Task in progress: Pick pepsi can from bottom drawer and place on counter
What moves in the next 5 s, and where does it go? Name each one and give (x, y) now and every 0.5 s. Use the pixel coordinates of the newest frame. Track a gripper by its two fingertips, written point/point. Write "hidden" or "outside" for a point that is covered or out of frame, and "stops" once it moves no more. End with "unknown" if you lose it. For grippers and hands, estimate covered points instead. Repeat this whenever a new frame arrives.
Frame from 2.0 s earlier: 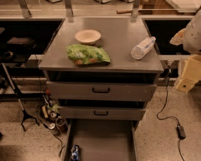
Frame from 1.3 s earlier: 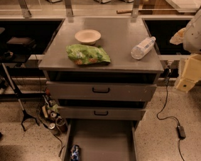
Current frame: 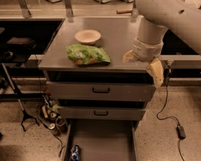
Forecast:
robot gripper with yellow fingers: (123, 61)/(158, 87) (119, 72)/(160, 91) (117, 75)/(158, 94) (113, 81)/(155, 100) (103, 97)/(146, 112) (98, 107)/(137, 121) (96, 111)/(134, 124) (90, 122)/(127, 130) (85, 129)/(120, 136) (82, 134)/(114, 143) (78, 140)/(108, 149)

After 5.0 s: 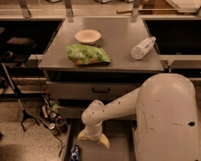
robot gripper with yellow fingers: (78, 140)/(108, 149) (76, 140)/(106, 148) (71, 140)/(100, 146) (69, 142)/(96, 146) (69, 146)/(95, 149) (68, 147)/(94, 151) (68, 148)/(93, 153) (67, 148)/(93, 153) (69, 151)/(94, 156) (70, 154)/(95, 158) (70, 155)/(95, 159)

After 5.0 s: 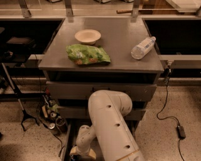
blue pepsi can: (75, 153) (75, 153) (75, 153) (75, 154) (76, 155) (77, 155) (80, 154) (82, 151) (84, 146) (87, 142) (88, 139)
robot gripper with yellow fingers: (70, 155)/(95, 159) (69, 154)/(93, 158) (67, 153)/(91, 157) (69, 153)/(87, 155) (71, 152)/(84, 153) (72, 151)/(84, 153) (75, 149)/(87, 151) (77, 146)/(90, 148) (79, 141)/(92, 143) (80, 137)/(95, 138) (80, 134)/(96, 134)

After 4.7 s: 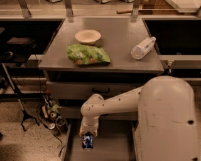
blue pepsi can: (88, 141) (88, 138) (89, 127) (91, 114) (92, 103) (88, 94) (81, 87) (72, 80) (65, 73) (57, 65) (53, 56)
robot gripper with yellow fingers: (80, 136)/(96, 136) (80, 133)/(96, 133) (81, 122)/(98, 122) (82, 109)/(100, 109) (84, 98)/(102, 99) (79, 90)/(98, 89) (71, 83)/(90, 81) (61, 76)/(81, 74) (53, 69)/(75, 66) (45, 60)/(67, 57) (42, 52)/(63, 50)

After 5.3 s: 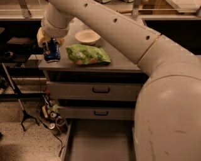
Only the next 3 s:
blue pepsi can: (51, 50) (52, 46) (55, 42) (56, 42) (57, 43) (57, 45) (58, 48)
robot gripper with yellow fingers: (40, 46)/(61, 45) (42, 41)/(62, 42) (46, 37)/(65, 40) (47, 38)/(65, 41) (48, 38)/(66, 42) (46, 38)/(69, 43) (38, 35)/(78, 43)

